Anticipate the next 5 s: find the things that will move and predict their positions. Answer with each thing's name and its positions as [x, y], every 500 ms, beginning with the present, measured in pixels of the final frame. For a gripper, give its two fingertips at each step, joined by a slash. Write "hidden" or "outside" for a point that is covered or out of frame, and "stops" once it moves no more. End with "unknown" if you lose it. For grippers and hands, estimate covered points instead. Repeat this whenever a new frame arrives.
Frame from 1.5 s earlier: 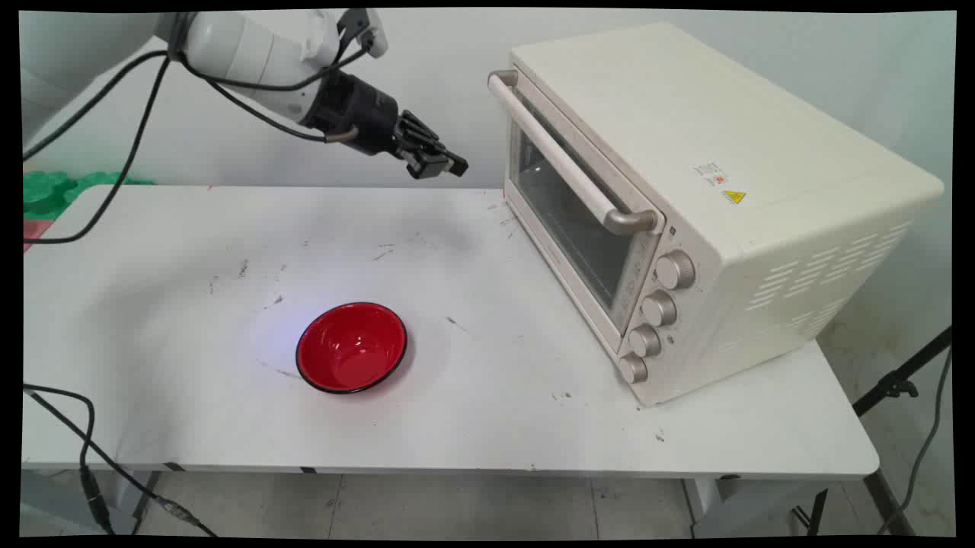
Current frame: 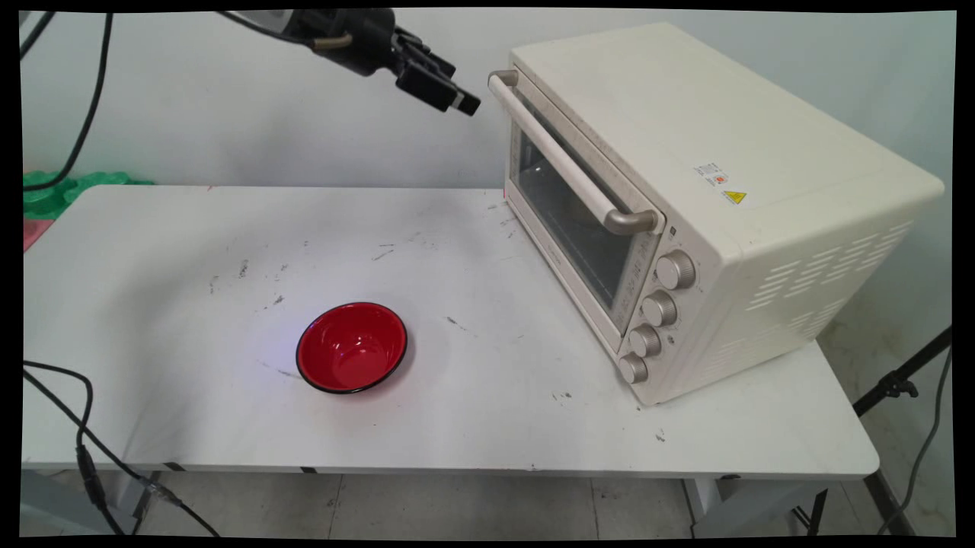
glass oven door with handle: [571, 204] [571, 204] [571, 204] [571, 204] [571, 204] [572, 204] [568, 205] [561, 208] [554, 210] [539, 218] [525, 228]
black robot gripper: [472, 111]/[477, 102] [499, 94]/[504, 85] [516, 90]/[520, 82] [530, 98]/[535, 91] [545, 108]/[549, 101] [552, 115]/[556, 108] [543, 122]/[547, 114] [527, 129]/[532, 121] [512, 135]/[516, 128] [483, 151]/[488, 144] [460, 173]/[464, 165]

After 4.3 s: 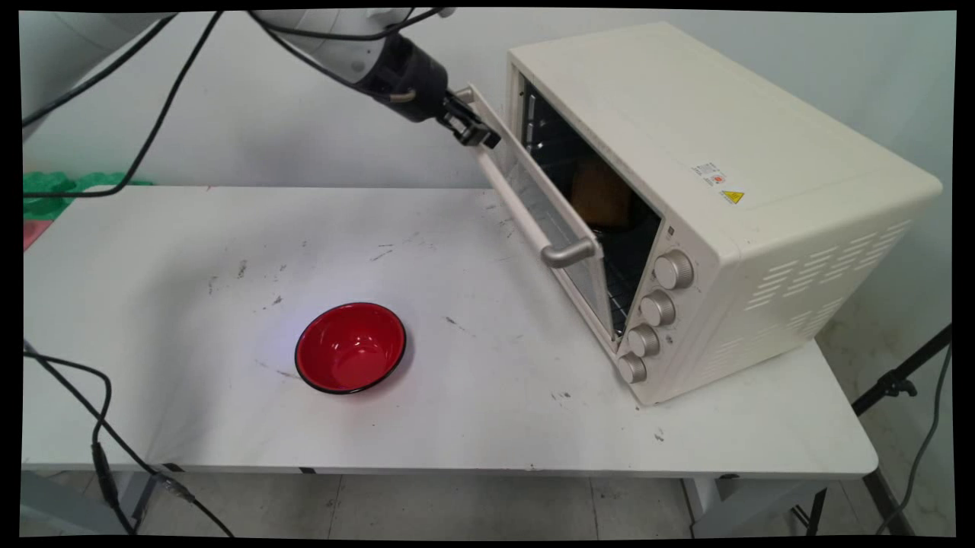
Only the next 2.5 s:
glass oven door with handle: [544, 215] [529, 225] [516, 236] [509, 246] [501, 257] [494, 266]
black robot gripper: [492, 145]/[497, 137] [466, 164]/[471, 157] [446, 189]/[451, 181] [434, 210]/[438, 202] [421, 231]/[426, 223] [410, 251]/[414, 242]

